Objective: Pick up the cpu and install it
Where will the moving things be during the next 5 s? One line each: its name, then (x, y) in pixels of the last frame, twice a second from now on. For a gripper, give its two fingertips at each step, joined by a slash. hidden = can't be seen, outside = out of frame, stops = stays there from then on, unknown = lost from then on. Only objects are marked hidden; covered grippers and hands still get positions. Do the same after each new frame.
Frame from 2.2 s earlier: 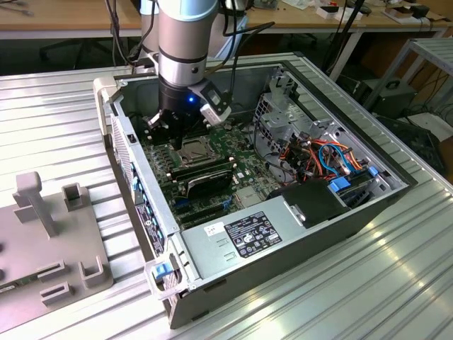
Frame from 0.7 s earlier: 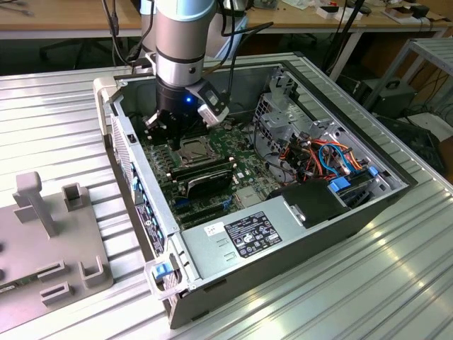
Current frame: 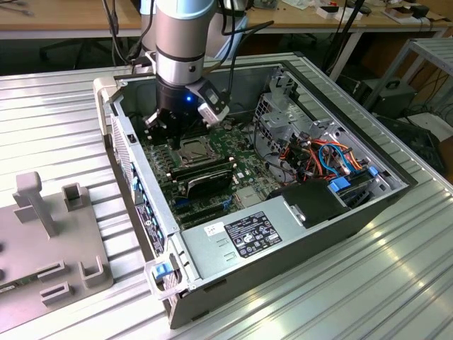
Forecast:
metal CPU socket lever: (173, 132) (173, 132) (173, 132) (173, 132) (173, 132) (173, 132) (173, 132) (174, 132) (175, 132) (179, 132) (183, 133)
gripper: (175, 145)/(175, 145) (175, 144)/(174, 144) (172, 144)/(172, 145) (171, 141)/(170, 141) (170, 139)/(169, 139) (168, 138)/(168, 138) (168, 138)/(168, 138) (168, 138)/(168, 138) (170, 138)/(169, 138) (173, 137)/(173, 137) (177, 136)/(177, 136)

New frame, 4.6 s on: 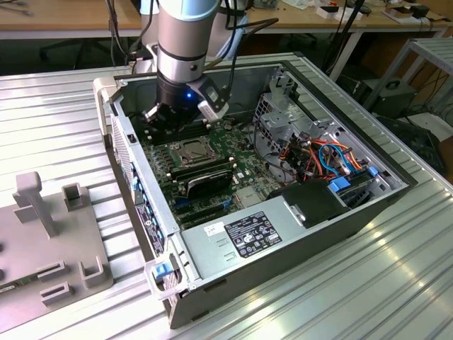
gripper: (174, 137)/(174, 137) (178, 136)/(177, 136) (179, 136)/(179, 136) (180, 130)/(180, 130) (182, 130)/(182, 130) (183, 130)/(183, 130) (184, 130)/(184, 130) stops

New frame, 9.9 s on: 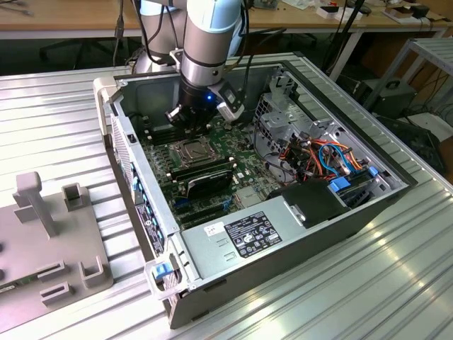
gripper: (191, 135)/(191, 136) (191, 135)/(191, 135) (191, 135)/(191, 135) (191, 136)/(191, 136) (191, 135)/(191, 135) (192, 133)/(192, 133) (192, 132)/(192, 132) (188, 132)/(188, 132) (185, 133)/(185, 133) (187, 129)/(186, 129) (184, 129)/(184, 129)

